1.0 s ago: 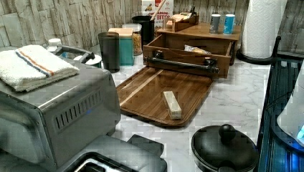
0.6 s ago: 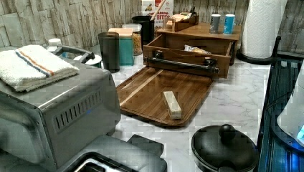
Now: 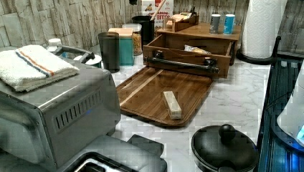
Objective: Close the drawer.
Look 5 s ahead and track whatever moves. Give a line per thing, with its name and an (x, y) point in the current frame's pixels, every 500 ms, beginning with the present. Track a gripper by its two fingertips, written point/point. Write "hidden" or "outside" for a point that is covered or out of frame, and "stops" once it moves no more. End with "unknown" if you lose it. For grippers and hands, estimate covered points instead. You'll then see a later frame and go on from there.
wooden drawer with black handle: (189, 56) (189, 56) (189, 56) (189, 56) (189, 56) (190, 55) (192, 52) (194, 48) (196, 45) stops
black robot gripper: (133, 5)/(134, 3) (136, 25)/(137, 23) (151, 61)/(152, 59) (154, 76)/(156, 74) (168, 77)/(170, 75) (176, 72)/(177, 70) (178, 68)/(180, 66) (179, 65)/(180, 63) (181, 62)/(182, 60) (187, 57)/(188, 55) (189, 55)/(190, 53)

